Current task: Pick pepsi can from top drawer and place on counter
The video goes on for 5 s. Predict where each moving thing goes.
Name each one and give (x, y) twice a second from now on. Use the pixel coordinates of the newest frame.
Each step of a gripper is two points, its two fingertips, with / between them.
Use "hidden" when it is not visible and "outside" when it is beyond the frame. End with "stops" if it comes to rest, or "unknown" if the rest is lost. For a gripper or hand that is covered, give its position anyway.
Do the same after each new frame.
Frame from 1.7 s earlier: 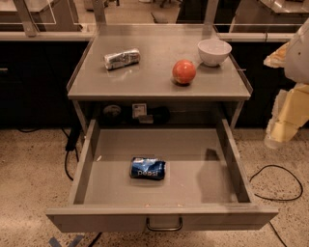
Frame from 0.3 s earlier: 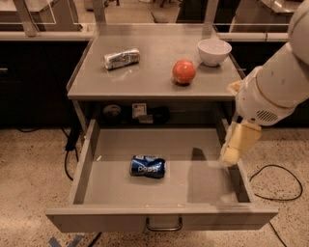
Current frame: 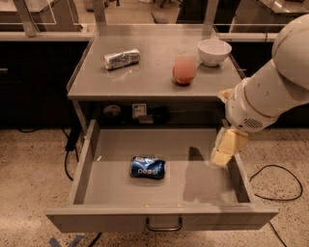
robot gripper: (215, 166)/(218, 95) (213, 167)/(217, 96) (197, 171)/(202, 104) (177, 176)/(183, 112) (163, 178)/(171, 115) (156, 184)/(164, 123) (148, 190)/(156, 130) (147, 195)/(154, 138) (143, 197)/(148, 143) (142, 195)/(147, 145) (142, 187)/(145, 152)

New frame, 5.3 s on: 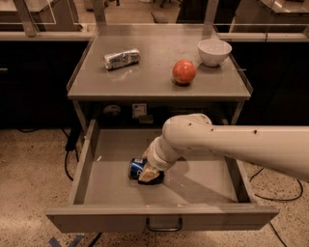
blue pepsi can: (146, 170) (146, 169) (144, 165) (144, 154) (140, 138) (135, 126) (132, 119) (130, 102) (128, 87) (129, 82) (129, 77)
robot gripper: (142, 180)/(143, 157) (141, 179)/(143, 156) (139, 176)/(141, 152) (138, 165)/(139, 141) (135, 151)/(134, 124) (129, 139)/(128, 112) (127, 132)/(125, 104) (125, 115)/(123, 86) (124, 101)/(120, 71) (125, 95)/(120, 67) (126, 89)/(120, 63)

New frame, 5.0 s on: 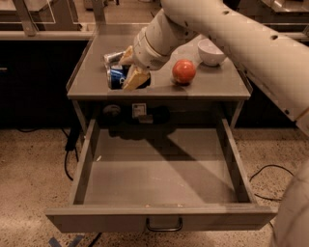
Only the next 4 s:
robot gripper: (126, 89)/(120, 63) (125, 88)/(120, 64) (126, 89)/(121, 66) (127, 88)/(122, 66) (127, 88)/(123, 67) (130, 92)/(123, 63) (137, 103)/(124, 52) (138, 100)/(125, 47) (141, 91)/(129, 32)

